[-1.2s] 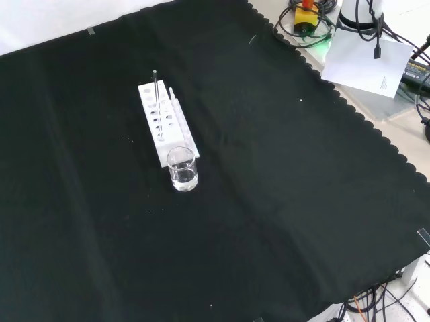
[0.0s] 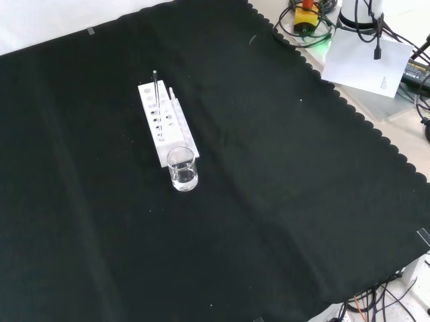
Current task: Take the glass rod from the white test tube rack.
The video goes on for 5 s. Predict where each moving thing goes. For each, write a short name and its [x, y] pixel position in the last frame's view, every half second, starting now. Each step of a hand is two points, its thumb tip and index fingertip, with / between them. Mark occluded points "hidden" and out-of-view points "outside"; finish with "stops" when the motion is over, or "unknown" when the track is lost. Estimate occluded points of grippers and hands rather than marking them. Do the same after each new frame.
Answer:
white robot hand: outside outside [179, 14]/[129, 8] [177, 23]/[129, 16] [175, 37]/[129, 30] [173, 52]/[129, 44] [173, 65]/[129, 61] [171, 77]/[130, 76] [164, 78]/[132, 81] [162, 80]/[135, 84] [168, 86]/[143, 91]

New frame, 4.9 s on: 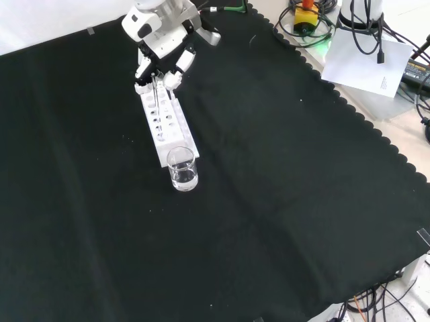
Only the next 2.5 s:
clear glass rod: [157, 107] [158, 106] [159, 105] [155, 89] [158, 69] [163, 58]
white robot hand: [169, 87]/[142, 91] [163, 84]/[147, 89] [160, 82]/[150, 87] [160, 64]/[150, 67] [168, 39]/[156, 41] [175, 25]/[163, 26]

